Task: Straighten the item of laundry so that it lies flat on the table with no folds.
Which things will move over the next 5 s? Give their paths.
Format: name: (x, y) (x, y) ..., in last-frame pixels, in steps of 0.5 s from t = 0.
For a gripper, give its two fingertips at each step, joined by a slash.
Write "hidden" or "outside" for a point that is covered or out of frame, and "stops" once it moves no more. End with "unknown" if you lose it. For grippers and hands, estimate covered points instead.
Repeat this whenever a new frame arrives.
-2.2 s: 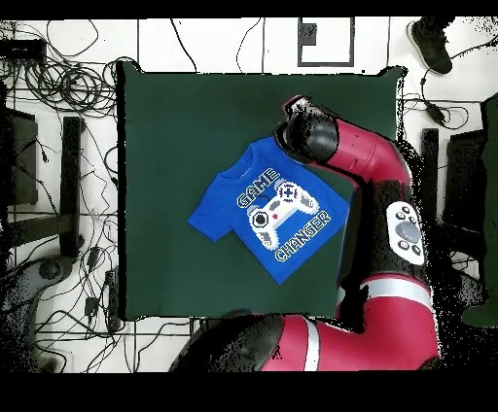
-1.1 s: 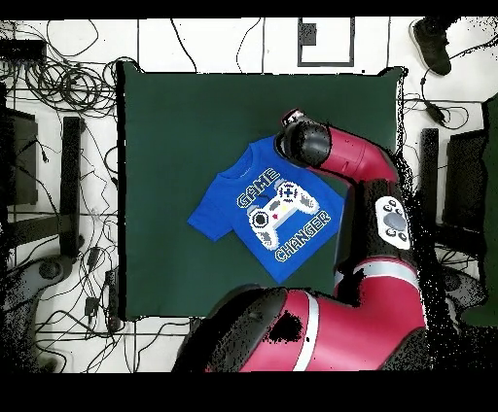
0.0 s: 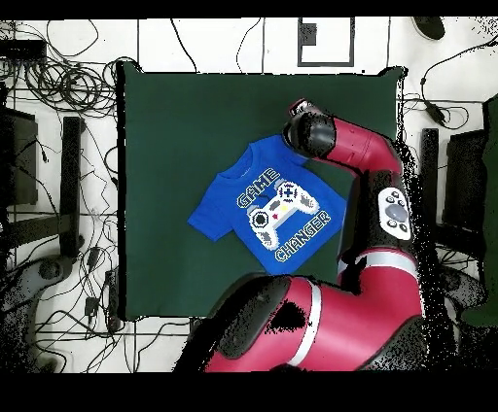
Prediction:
gripper: (306, 107)/(314, 119) (311, 97)/(320, 111) (313, 94)/(321, 108) (305, 102)/(313, 116) (296, 107)/(303, 120) (286, 109)/(294, 122) (279, 108)/(287, 121) (275, 111)/(283, 124) (272, 116)/(279, 129) stops

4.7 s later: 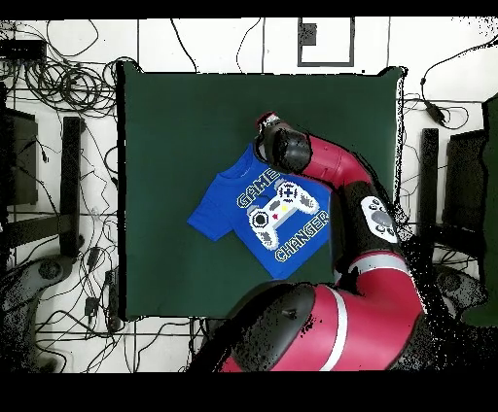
gripper: (270, 118)/(278, 130) (272, 116)/(280, 128) (281, 109)/(288, 121) (282, 108)/(290, 120) (281, 112)/(289, 124) (279, 118)/(287, 131) (284, 115)/(293, 129) (279, 124)/(288, 137) (276, 134)/(284, 146) (283, 145)/(291, 157) (286, 148)/(295, 159)

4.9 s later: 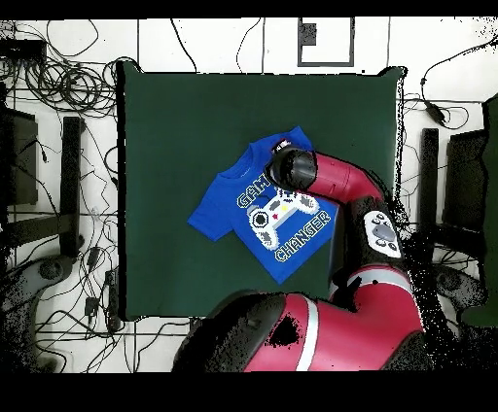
gripper: (286, 149)/(294, 161) (288, 146)/(297, 157) (298, 141)/(307, 153) (300, 135)/(309, 146) (301, 129)/(310, 140) (301, 125)/(310, 136) (304, 130)/(312, 142) (310, 147)/(318, 159) (309, 148)/(317, 160) stops

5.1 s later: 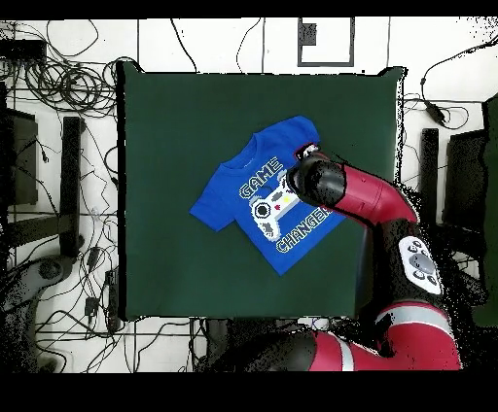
gripper: (311, 150)/(319, 163) (316, 146)/(324, 159) (317, 144)/(325, 157) (321, 151)/(328, 163) (326, 174)/(333, 187) (313, 183)/(320, 195) (306, 184)/(314, 196) (306, 181)/(314, 193) (301, 187)/(309, 199) (295, 194)/(303, 205) (295, 194)/(304, 204)

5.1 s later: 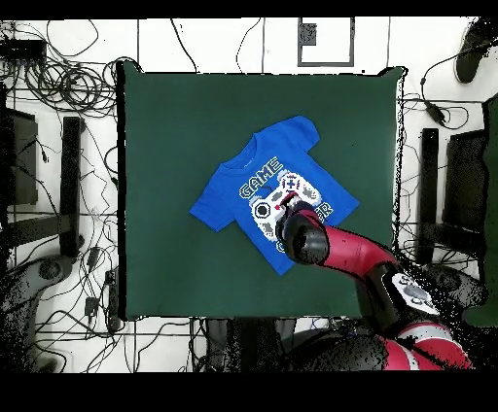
gripper: (295, 194)/(304, 204) (294, 194)/(303, 204) (294, 195)/(304, 205) (296, 196)/(305, 205) (296, 196)/(305, 205) (299, 199)/(308, 209) (300, 205)/(308, 214) stops

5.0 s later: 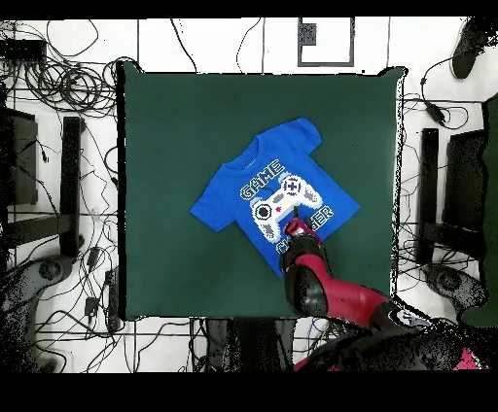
gripper: (300, 208)/(308, 216) (300, 208)/(308, 216) (294, 227)/(302, 236) (283, 253)/(292, 262) (281, 255)/(290, 264) (278, 260)/(287, 269) (267, 275)/(275, 284) (267, 280)/(276, 289) (276, 263)/(285, 273) (292, 225)/(300, 236) (305, 205)/(313, 217)

